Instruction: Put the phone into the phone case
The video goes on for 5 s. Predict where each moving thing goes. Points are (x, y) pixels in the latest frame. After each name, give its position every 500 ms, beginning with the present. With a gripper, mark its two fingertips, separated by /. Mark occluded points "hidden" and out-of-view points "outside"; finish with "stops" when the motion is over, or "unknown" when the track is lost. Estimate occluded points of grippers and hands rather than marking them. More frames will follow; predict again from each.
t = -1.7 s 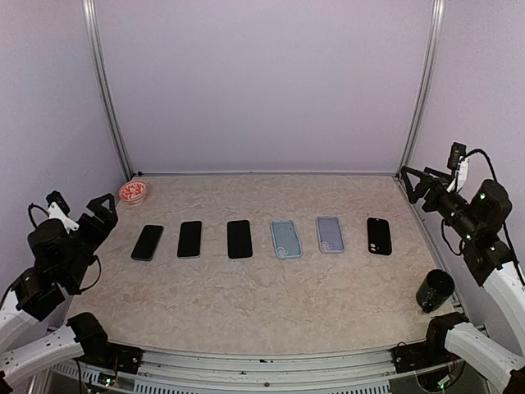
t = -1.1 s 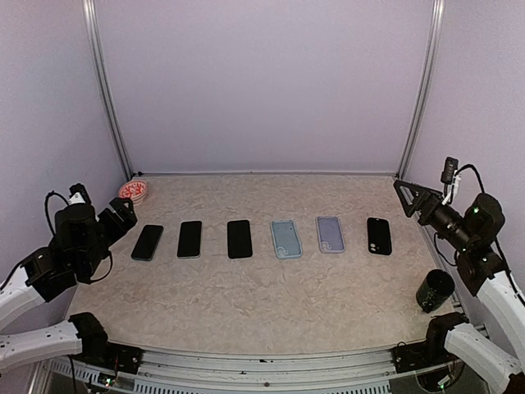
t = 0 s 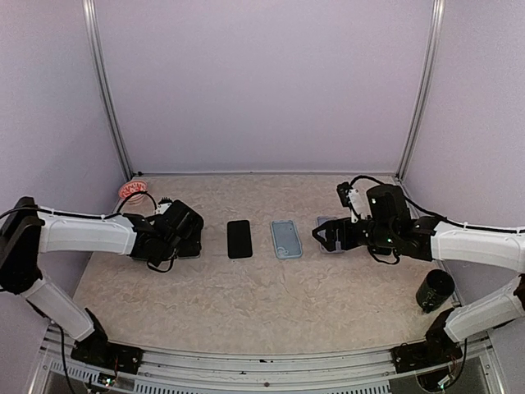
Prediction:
light blue phone case: (286, 239) (286, 239) (286, 239) (286, 239) (286, 239) (286, 239) (286, 239) (286, 239) (294, 246) (296, 263) (292, 278)
robot's left gripper: (159, 243)/(192, 236) (169, 242)/(201, 236) (172, 243)/(204, 237) (168, 242)/(198, 235) (171, 246)/(201, 240) (171, 248)/(201, 242) (176, 244)/(208, 238) (175, 248)/(207, 242) (174, 250)/(206, 245) (178, 253)/(210, 249) (185, 257)/(218, 255)
robot's right gripper: (314, 233)/(339, 227) (317, 234)/(345, 228) (316, 239)/(344, 231) (305, 239)/(334, 230) (294, 245)/(323, 234) (286, 245)/(313, 234) (292, 234)/(310, 228) (293, 233)/(304, 229) (300, 235)/(300, 235) (303, 254)/(304, 254) (293, 269)/(305, 265)

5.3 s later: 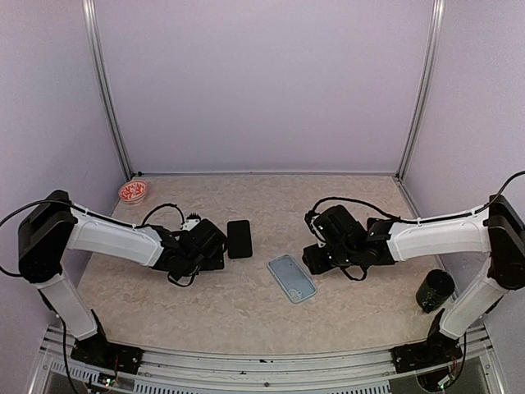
light blue phone case: (292, 278) (286, 279) (279, 280) (269, 278) stops
robot's left gripper: (184, 256)/(216, 254) (177, 247)/(211, 244) (174, 244)/(207, 241) (187, 230)/(219, 227) (207, 226)/(240, 224) (205, 251)/(237, 247) (179, 241)/(211, 229) (166, 246)/(198, 232) (166, 247)/(197, 234) (161, 247)/(192, 233) (159, 248)/(189, 234)
robot's right gripper: (304, 260)/(320, 253) (326, 282)/(342, 273) (303, 293)/(317, 282) (260, 310)/(271, 295) (273, 277)/(288, 262) (275, 247)/(303, 234) (239, 243)/(268, 231) (225, 250)/(255, 240) (225, 250)/(255, 242) (229, 247)/(252, 242) (232, 246)/(254, 238)

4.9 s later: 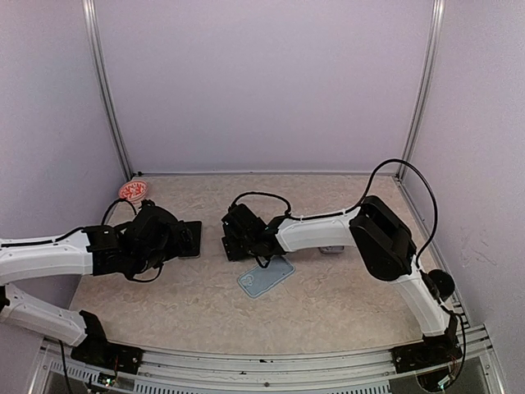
black smartphone: (239, 241) (257, 236) (258, 236) (262, 236) (268, 237) (272, 230) (272, 222) (264, 232) (262, 237) (264, 235) (263, 228)
robot's left gripper: (159, 248)/(190, 233) (157, 249)/(188, 234) (157, 250)/(187, 235) (156, 249)/(187, 235) (172, 244)/(204, 232) (193, 231)/(223, 221) (212, 211)/(236, 202) (231, 218)/(250, 212) (243, 221)/(253, 218) (251, 224)/(253, 224) (248, 222)/(250, 222)
robot's right gripper: (231, 246)/(253, 239) (254, 247)/(274, 234) (258, 248)/(276, 234) (260, 247)/(275, 234) (268, 247)/(282, 232) (273, 241)/(287, 224) (276, 233)/(290, 215) (268, 249)/(280, 227) (262, 251)/(275, 228) (265, 250)/(277, 227) (266, 241)/(288, 210)

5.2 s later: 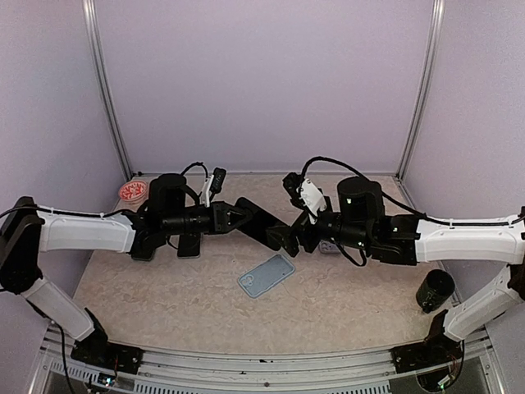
black smartphone: (262, 224) (266, 222) (265, 218) (264, 214) (263, 209) (271, 213) (275, 213) (276, 214) (277, 214) (277, 216) (283, 222)
robot's left gripper: (249, 217)/(250, 216) (254, 215)/(255, 215) (252, 210)/(253, 210) (251, 209)/(251, 209) (251, 203)/(252, 203) (257, 207)/(257, 207) (260, 207)/(260, 207) (262, 204)/(263, 205) (263, 204)/(264, 204) (216, 194)/(230, 194) (141, 197)/(170, 197)
robot's right gripper: (268, 229)/(293, 201) (284, 216)/(305, 199) (287, 213)/(303, 198) (293, 214)/(301, 202) (294, 212)/(298, 201) (299, 213)/(303, 204) (296, 223)/(291, 213) (287, 227)/(281, 218) (283, 219)/(282, 219) (282, 224)/(281, 223) (288, 224)/(288, 223)

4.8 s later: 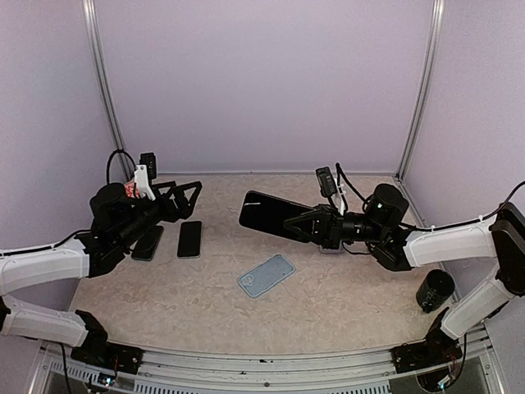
black smartphone: (277, 217) (291, 227) (302, 236) (307, 241) (312, 242) (316, 238) (322, 233) stops
robot's left gripper: (174, 184)/(199, 185) (119, 198)/(149, 193) (108, 202)/(137, 196) (108, 216)/(136, 210) stops
robot's right gripper: (285, 223)/(284, 222) (296, 232)/(296, 231) (306, 240)/(306, 240) (311, 246)/(311, 246) (316, 244)/(316, 243) (320, 241)/(320, 240) (327, 235)/(327, 235) stops

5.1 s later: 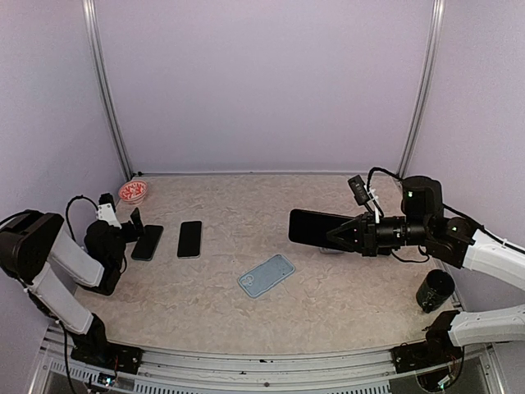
black smartphone: (325, 231) (325, 231) (325, 231) (324, 233) (321, 238) (324, 239) (322, 237) (318, 231) (314, 226) (313, 231) (315, 235)
robot's left gripper: (108, 215)/(137, 210) (108, 215)/(137, 210) (108, 215)/(137, 210) (108, 215)/(137, 210) (109, 215)/(137, 210) (108, 215)/(136, 209) (126, 181)/(155, 177) (144, 171)/(177, 161) (188, 247)/(216, 229) (215, 290)/(242, 269) (236, 298)/(263, 279)
robot's right gripper: (329, 233)/(330, 233) (329, 233)/(330, 232) (328, 234)/(329, 233) (328, 236)/(329, 235) (324, 241)/(324, 240) (326, 241)/(327, 241) (323, 237)/(323, 237) (320, 234)/(321, 234) (315, 225)/(316, 225) (316, 233)/(316, 233) (315, 237)/(316, 237)

